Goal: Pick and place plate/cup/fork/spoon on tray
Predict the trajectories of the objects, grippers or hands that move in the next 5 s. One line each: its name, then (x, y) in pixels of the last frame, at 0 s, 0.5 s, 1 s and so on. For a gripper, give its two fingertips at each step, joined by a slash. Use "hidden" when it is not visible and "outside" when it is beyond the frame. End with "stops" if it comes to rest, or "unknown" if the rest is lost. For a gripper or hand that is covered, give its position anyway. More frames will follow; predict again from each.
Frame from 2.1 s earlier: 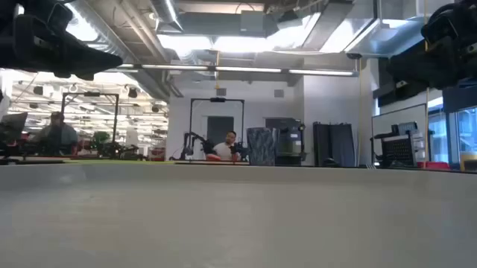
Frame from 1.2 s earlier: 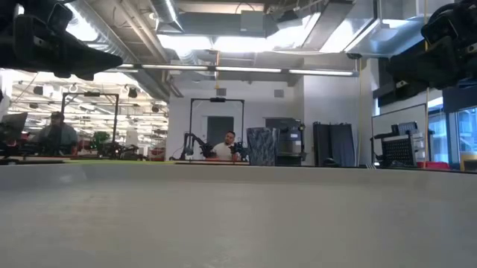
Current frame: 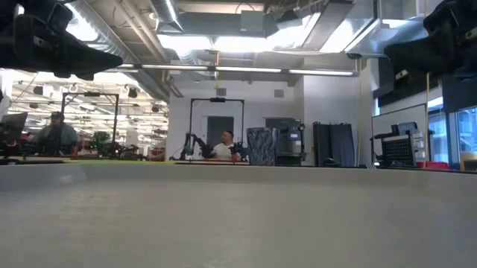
white tray: (238, 217) (238, 217) (238, 217) (238, 217) (238, 217) (238, 217) (238, 217) (238, 217) (238, 216) (238, 212) (238, 198)
robot's left gripper: (120, 60)/(120, 60) (122, 58)/(122, 58) (119, 41)/(119, 41) (117, 38)/(117, 38) (117, 38)/(117, 38) (117, 40)/(117, 40) (116, 47)/(116, 47) stops
robot's right gripper: (385, 48)/(384, 49) (373, 32)/(373, 32) (348, 23)/(348, 23) (299, 18)/(300, 21) (283, 58)/(284, 60) (277, 75)/(275, 77) (279, 100)/(276, 102) (266, 140)/(264, 142) (256, 177)/(254, 179) (251, 184)/(251, 184) (242, 180)/(242, 180)

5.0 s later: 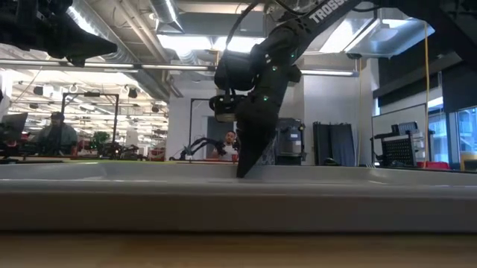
robot's left gripper: (116, 47)/(116, 47) (116, 47)/(116, 47) (116, 47)/(116, 47) (118, 51)/(118, 51) (108, 46)/(108, 46) (103, 43)/(103, 43) (104, 48)/(104, 48) stops
robot's right gripper: (242, 180)/(242, 180) (243, 179)/(243, 179) (246, 121)/(246, 121) (244, 81)/(248, 85) (254, 91)/(257, 94) (256, 91)/(256, 94) (256, 99)/(256, 102) (257, 116)/(258, 119) (258, 122)/(259, 125) (261, 136)/(262, 137) (265, 137)/(265, 137)

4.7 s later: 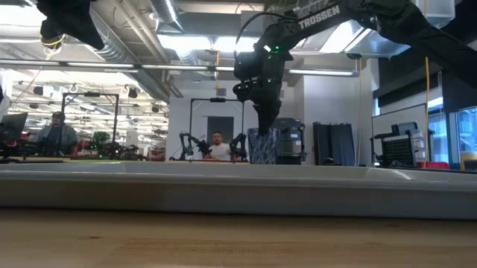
blue faceted cup: (263, 148) (274, 146) (290, 119) (306, 92) (317, 96) (326, 121) (332, 141) stops
robot's left gripper: (104, 48)/(104, 48) (104, 48)/(104, 48) (104, 48)/(104, 48) (105, 47)/(105, 47) (105, 47)/(105, 47) (105, 47)/(105, 47) (105, 47)/(105, 47) (102, 46)/(102, 46) (95, 47)/(95, 47) (89, 55)/(91, 52) (103, 98)/(104, 99)
robot's right gripper: (262, 136)/(262, 137) (271, 132)/(271, 132) (267, 72)/(267, 72) (293, 48)/(293, 48) (328, 96)/(328, 97) (324, 117)/(325, 117) (320, 109)/(321, 111) (300, 76)/(301, 80) (268, 24)/(269, 28) (266, 16)/(267, 19) (268, 24)/(268, 26)

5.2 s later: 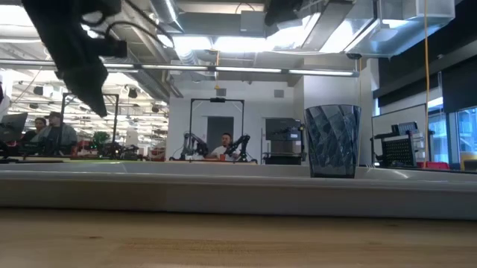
robot's left gripper: (105, 117)/(106, 118) (108, 138)/(111, 139) (111, 136)/(117, 136) (106, 149)/(110, 151) (105, 164)/(107, 167) (117, 153)/(119, 156) (109, 156)/(109, 160) (108, 159)/(108, 162) (105, 160)/(105, 164) (112, 164)/(113, 166) (107, 158)/(107, 158)

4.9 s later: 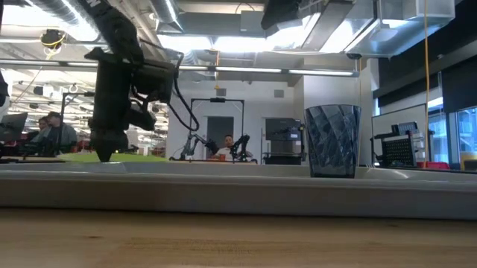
lime green plate: (113, 159) (127, 150) (151, 141) (163, 139) (174, 146) (184, 156) (195, 166) (196, 168) (194, 169) (199, 169) (205, 169)
robot's left gripper: (105, 163)/(105, 163) (129, 137)/(129, 137) (141, 123)/(141, 123) (137, 121)/(137, 121) (167, 80)/(167, 80) (177, 96)/(177, 96) (192, 106)/(192, 106) (138, 93)/(138, 93) (89, 127)/(89, 127) (77, 154)/(77, 154) (104, 162)/(104, 162)
robot's right gripper: (262, 27)/(263, 30) (262, 27)/(263, 30) (264, 30)/(264, 32) (266, 18)/(267, 21) (268, 19)/(268, 21) (268, 18)/(268, 21) (268, 17)/(268, 19) (269, 17)/(269, 20) (269, 17)/(269, 20) (268, 6)/(267, 11) (268, 1)/(267, 6)

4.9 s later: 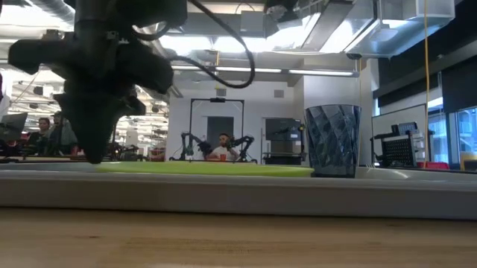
lime green plate: (205, 169) (206, 169) (206, 169) (227, 170) (231, 170) (235, 170) stops
robot's left gripper: (96, 163)/(96, 163) (106, 145)/(106, 145) (98, 162)/(98, 162) (120, 171)/(120, 171) (105, 121)/(105, 121) (16, 23)/(16, 23) outside outside outside outside outside
robot's right gripper: (268, 1)/(267, 6) (268, 1)/(267, 6) (268, 1)/(267, 6) (268, 1)/(267, 6) (278, 6)/(276, 11) (312, 21)/(310, 25) (303, 12)/(301, 16) (293, 7)/(292, 12) (289, 5)/(289, 10) (287, 4)/(287, 9) (282, 1)/(283, 6)

